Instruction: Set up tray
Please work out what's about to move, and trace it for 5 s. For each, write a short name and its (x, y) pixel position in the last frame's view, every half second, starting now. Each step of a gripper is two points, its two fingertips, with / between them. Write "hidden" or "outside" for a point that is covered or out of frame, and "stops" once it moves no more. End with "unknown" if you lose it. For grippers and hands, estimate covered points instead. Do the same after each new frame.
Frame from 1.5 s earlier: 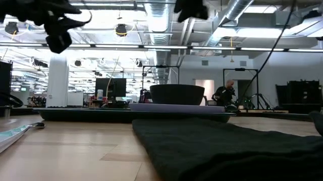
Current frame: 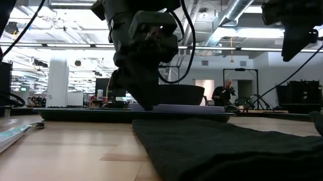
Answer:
dark folded cloth napkin with tag: (232, 147) (231, 147) (230, 147) (236, 148) (245, 150) (232, 147) (220, 145) (220, 145) (220, 145) (226, 146) (229, 147)
robot's left gripper: (156, 107)/(161, 102) (150, 122)/(155, 119) (154, 123)/(163, 119) (155, 132)/(155, 132) (159, 131)/(159, 131) (133, 111)/(133, 111) (145, 101)/(145, 101) (149, 103)/(158, 96) (138, 111)/(147, 106) (134, 132)/(143, 130) (136, 133)/(140, 132)
robot's right gripper: (284, 57)/(286, 61) (289, 50)/(290, 56) (289, 49)/(289, 55) (289, 49)/(288, 55) (288, 49)/(288, 55) stops

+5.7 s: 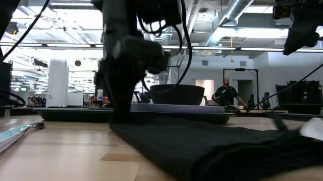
dark folded cloth napkin with tag: (212, 144) (89, 126) (72, 114) (68, 111) (56, 107) (60, 104) (76, 108) (79, 109) (83, 109) stops
robot's left gripper: (128, 119)/(129, 119) (98, 84)/(98, 84) (91, 76)/(91, 76) (83, 81)/(83, 81) (62, 86)/(62, 86) (81, 94)/(81, 94) (91, 104)/(91, 104) (97, 104)/(97, 104) (97, 104)/(98, 104) (100, 83)/(104, 82) (103, 41)/(105, 34)
robot's right gripper: (286, 49)/(285, 54) (286, 49)/(285, 54) (282, 50)/(282, 55) (282, 50)/(282, 56) (275, 45)/(276, 51) (255, 44)/(258, 50) (241, 44)/(245, 50) (239, 45)/(243, 51) (239, 45)/(243, 51) (234, 31)/(236, 38) (257, 13)/(251, 25)

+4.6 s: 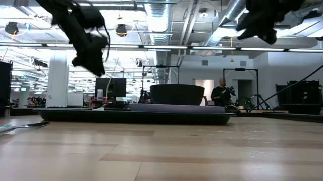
robot's left gripper: (102, 75)/(105, 73) (99, 38)/(101, 29) (49, 40)/(58, 28) outside outside outside outside outside outside outside outside
robot's right gripper: (237, 32)/(238, 39) (264, 10)/(257, 22) (283, 6)/(273, 20) (290, 22)/(280, 34) (288, 22)/(279, 35) (287, 20)/(276, 32) outside outside outside outside outside

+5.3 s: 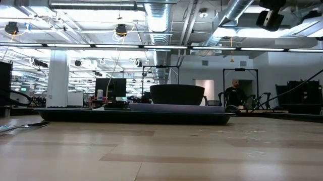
metal fork: hidden hidden hidden (20, 42) (91, 34) (116, 24) (119, 21) (124, 13) (121, 15) (121, 15) (124, 15)
robot's left gripper: outside outside outside (22, 49)/(22, 49) (95, 40)/(95, 40) (110, 28)/(110, 28) (118, 30)/(118, 30) (122, 21)/(122, 21) (118, 21)/(118, 21) (118, 21)/(118, 21) (122, 21)/(122, 21)
robot's right gripper: outside outside outside outside/(238, 8) outside outside/(165, 7) outside outside/(153, 3) outside/(152, 4) outside/(151, 9) (153, 10)/(153, 22)

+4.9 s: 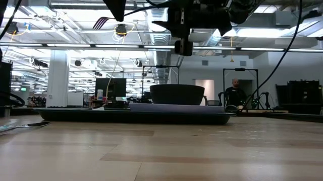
metal fork: (123, 16) (127, 15) (130, 16) (132, 18) (130, 23) (126, 22) (122, 24) (123, 24) (116, 26) (105, 33) (91, 55)
robot's left gripper: (121, 21)/(121, 21) (126, 20)/(126, 20) (128, 22)/(128, 22) (128, 24)/(126, 25) (124, 28)/(122, 28) (120, 27)/(118, 27) (121, 26)/(121, 26) (118, 23)/(118, 23) (111, 17)/(111, 17) (100, 8)/(100, 8) (91, 1)/(91, 1)
robot's right gripper: (153, 10)/(153, 22) (154, 12)/(154, 18) (153, 9)/(153, 10) (151, 13)/(151, 13) (147, 19)/(147, 19) (139, 15)/(139, 15) (113, 11)/(113, 11) (116, 17)/(116, 17) (117, 20)/(117, 20) (95, 30)/(95, 30) (75, 49)/(75, 49)

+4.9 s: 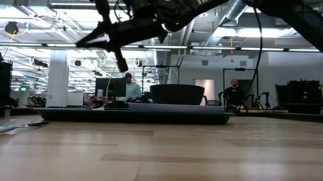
metal fork: (92, 50) (86, 74) (91, 81) (92, 82) (92, 82) (92, 82) hidden hidden hidden hidden hidden
robot's right gripper: (77, 43)/(77, 43) (73, 70)/(73, 70) (79, 78)/(79, 78) (79, 78)/(79, 78) (79, 76)/(79, 76) (80, 83)/(80, 83) (75, 85)/(75, 85) (76, 84)/(78, 86) (76, 82)/(79, 87) outside outside

